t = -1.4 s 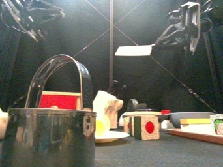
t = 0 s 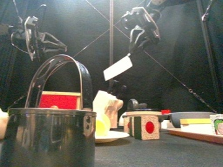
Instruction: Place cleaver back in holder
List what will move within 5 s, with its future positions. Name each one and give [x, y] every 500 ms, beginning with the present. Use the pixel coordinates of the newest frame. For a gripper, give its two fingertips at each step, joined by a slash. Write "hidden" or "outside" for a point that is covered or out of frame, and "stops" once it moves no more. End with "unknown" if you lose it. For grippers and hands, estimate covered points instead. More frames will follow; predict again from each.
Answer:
white cleaver with black handle: [122, 64] [121, 75] [122, 77] [122, 78] [122, 79] [120, 81] [118, 82] [115, 84] [111, 87] [107, 92] [103, 98]
robot's left gripper: [63, 50]/[63, 41] [62, 50]/[62, 42] [62, 51]/[62, 42] [61, 51]/[62, 43] [61, 51]/[62, 43] [61, 52]/[62, 43] [61, 55]/[62, 46] stops
robot's right gripper: [131, 48]/[134, 52] [128, 59]/[132, 62] [127, 61]/[130, 64] [127, 61]/[130, 64] [128, 62]/[131, 64] [126, 64]/[129, 67] [121, 64]/[125, 66] [117, 67]/[121, 69] [114, 69]/[119, 72] [108, 72]/[117, 77] [106, 73]/[116, 78]

